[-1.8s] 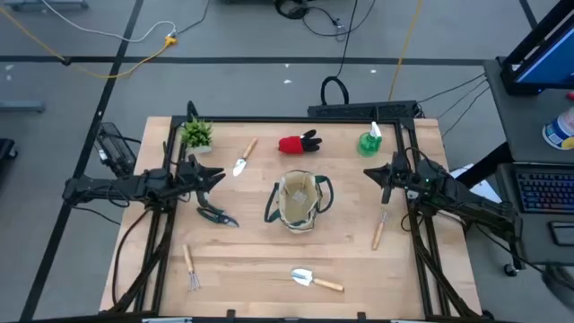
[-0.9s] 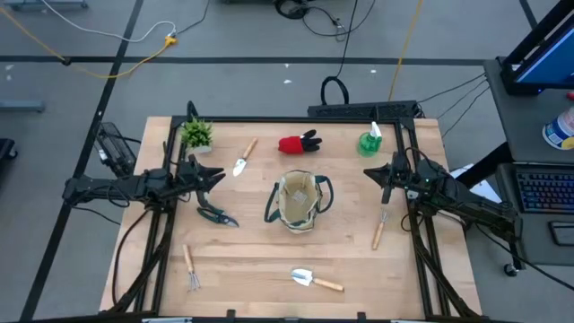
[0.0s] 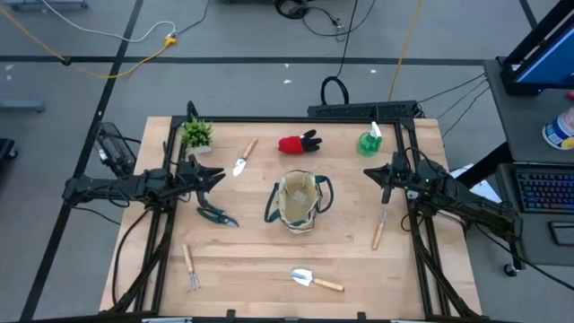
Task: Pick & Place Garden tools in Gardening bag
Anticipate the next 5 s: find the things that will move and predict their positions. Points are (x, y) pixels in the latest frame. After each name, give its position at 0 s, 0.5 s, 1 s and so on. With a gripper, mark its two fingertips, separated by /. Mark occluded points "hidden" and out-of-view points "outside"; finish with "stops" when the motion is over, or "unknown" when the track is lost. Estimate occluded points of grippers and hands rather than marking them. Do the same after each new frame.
robot's right gripper: (363, 173)/(363, 173) (363, 173)/(363, 173) (363, 173)/(363, 173) (363, 172)/(363, 172) (363, 169)/(363, 169) (370, 152)/(370, 152) (366, 131)/(367, 131) (336, 125)/(337, 125) (321, 122)/(321, 122) (314, 131)/(314, 131) (313, 139)/(313, 136)

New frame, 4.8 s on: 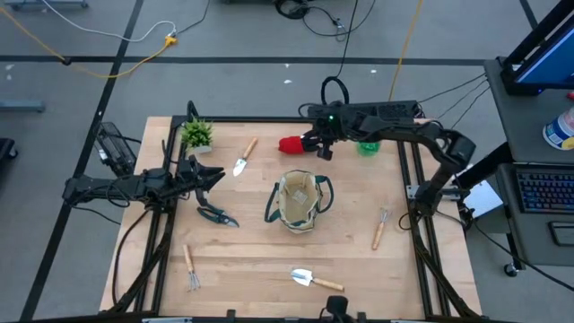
red and black gardening glove: (300, 144) (300, 144) (300, 144) (300, 144) (300, 145) (302, 144) (300, 133) (295, 124) (285, 136) (281, 138) (280, 137)
robot's left gripper: (224, 169)/(225, 174) (224, 169)/(225, 174) (224, 169)/(225, 174) (224, 169)/(225, 174) (224, 170)/(225, 174) (224, 170)/(225, 174) (223, 167)/(223, 171) (216, 157)/(216, 160) (220, 155)/(219, 156) (241, 148)/(242, 154) (269, 147)/(274, 160)
robot's right gripper: (313, 137)/(314, 136) (311, 140)/(312, 132) (310, 145)/(312, 134) (311, 148)/(313, 137) (313, 154)/(314, 146) (315, 149)/(315, 148) (313, 136)/(313, 136) (307, 130)/(307, 130) (293, 144)/(293, 144) (289, 149)/(289, 149) (286, 149)/(286, 149)

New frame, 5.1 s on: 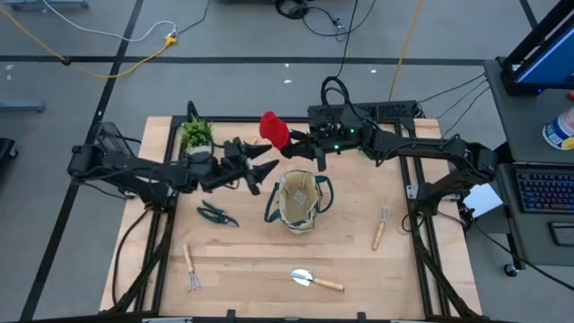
red and black gardening glove: (280, 136) (277, 141) (279, 145) (279, 151) (279, 152) (278, 152) (279, 161) (280, 175) (281, 188) (278, 188) (284, 191)
robot's left gripper: (273, 145)/(280, 160) (273, 135)/(282, 151) (276, 135)/(282, 150) (278, 139)/(282, 150) (280, 144)/(281, 147) (279, 143)/(281, 147) (281, 149)/(282, 152) (282, 163)/(283, 166) (283, 179)/(284, 182) (280, 175)/(282, 176) (286, 181)/(288, 181)
robot's right gripper: (286, 150)/(286, 150) (285, 159)/(285, 159) (283, 164)/(283, 164) (281, 167)/(281, 167) (281, 167)/(281, 165) (291, 171)/(291, 163) (309, 169)/(309, 161) (324, 171)/(323, 163) (334, 170)/(333, 165) (349, 173)/(349, 172) (364, 172)/(364, 172)

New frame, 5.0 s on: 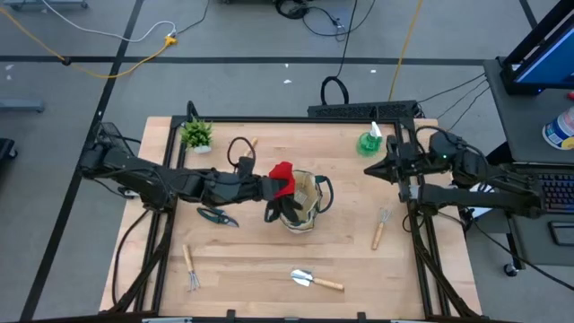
red and black gardening glove: (284, 191) (291, 191) (300, 182) (300, 182) (300, 181) (300, 181) (300, 180) (302, 184) (303, 189) stops
robot's left gripper: (286, 181)/(288, 181) (293, 179)/(296, 178) (302, 173)/(305, 172) (300, 179)/(304, 178) (298, 172)/(302, 172) (300, 165)/(305, 166) (298, 169)/(303, 169) (302, 176)/(306, 177) (304, 181)/(308, 183) (303, 184)/(311, 186) (303, 183)/(311, 186)

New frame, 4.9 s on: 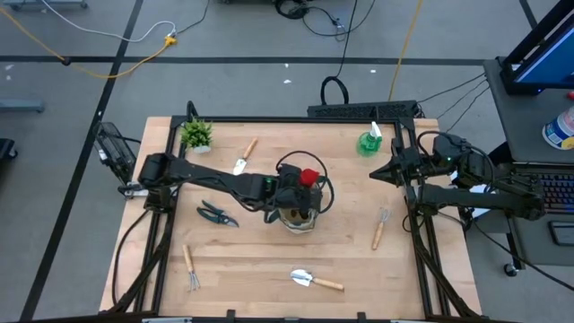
red and black gardening glove: (303, 193) (303, 192) (303, 190) (302, 196) (299, 205) stops
robot's left gripper: (303, 183)/(311, 186) (303, 181)/(310, 185) (301, 178)/(310, 182) (298, 178)/(314, 186) (297, 176)/(313, 184) (294, 175)/(310, 183) (294, 175)/(309, 187) (290, 168)/(304, 181) (276, 152)/(286, 167) (252, 153)/(260, 167) (244, 151)/(251, 165)
robot's right gripper: (369, 176)/(369, 176) (369, 176)/(369, 176) (369, 176)/(369, 176) (369, 176)/(369, 176) (369, 176)/(369, 176) (368, 169)/(368, 169) (369, 150)/(369, 150) (361, 143)/(363, 138) (364, 128)/(375, 122) (367, 125)/(379, 120) (366, 129)/(379, 125)

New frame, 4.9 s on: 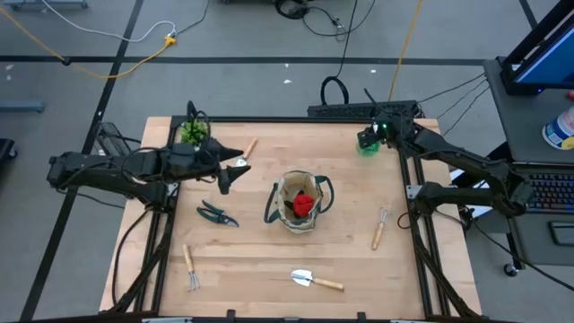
green spray bottle: (370, 141) (370, 141) (370, 141) (370, 141) (370, 141) (370, 139) (369, 139) (366, 139) (357, 140) (338, 141) (324, 160)
robot's left gripper: (244, 152)/(251, 166) (245, 153)/(251, 168) (247, 155)/(252, 171) (242, 168)/(243, 181) (240, 170)/(241, 183) (240, 172)/(241, 184) (240, 175)/(240, 189) (234, 174)/(235, 189) (233, 176)/(234, 191) stops
robot's right gripper: (366, 129)/(379, 125) (366, 131)/(379, 127) (370, 132)/(383, 129) (369, 133)/(379, 131) (372, 132)/(377, 131) (373, 130)/(376, 129) (372, 131)/(374, 130) (370, 131)/(373, 131) (363, 130)/(365, 129) (351, 125)/(352, 124) (339, 148)/(339, 145)

